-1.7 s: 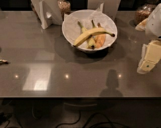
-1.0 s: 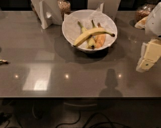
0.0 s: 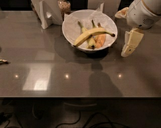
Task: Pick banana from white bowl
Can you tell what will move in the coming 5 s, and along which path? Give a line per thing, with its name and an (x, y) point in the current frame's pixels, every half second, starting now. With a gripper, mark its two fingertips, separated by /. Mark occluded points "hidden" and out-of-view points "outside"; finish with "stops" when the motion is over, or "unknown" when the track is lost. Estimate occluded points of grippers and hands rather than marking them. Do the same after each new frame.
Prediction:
robot gripper: (115, 16)/(123, 56) (107, 13)/(115, 50) (102, 11)/(111, 47) (98, 9)/(106, 43) (93, 10)/(100, 38) (91, 15)/(95, 34) (88, 19)/(92, 37) (85, 22)/(90, 38) (84, 24)/(89, 39) (82, 26)/(89, 39) (83, 28)/(88, 36)

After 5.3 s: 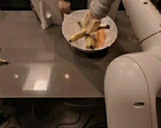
robot gripper: (83, 29)/(88, 33) (85, 27)/(88, 29) (89, 23)/(91, 24) (92, 19)/(94, 21) (93, 19)/(95, 22) (92, 16)/(96, 32) (92, 18)/(95, 34) (91, 22)/(93, 33) (88, 22)/(89, 34) (84, 23)/(86, 35) (82, 25)/(84, 35)

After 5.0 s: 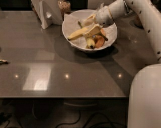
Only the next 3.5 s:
long yellow banana: (86, 32) (86, 33) (86, 33) (85, 34) (85, 34) (87, 30) (90, 26) (93, 22)
robot gripper: (82, 25)/(84, 35) (81, 27)/(83, 37) (80, 28)/(82, 37) (80, 28)/(82, 37) (80, 28)/(83, 37) (83, 24)/(86, 33) (86, 19)/(89, 28) (88, 15)/(91, 25)

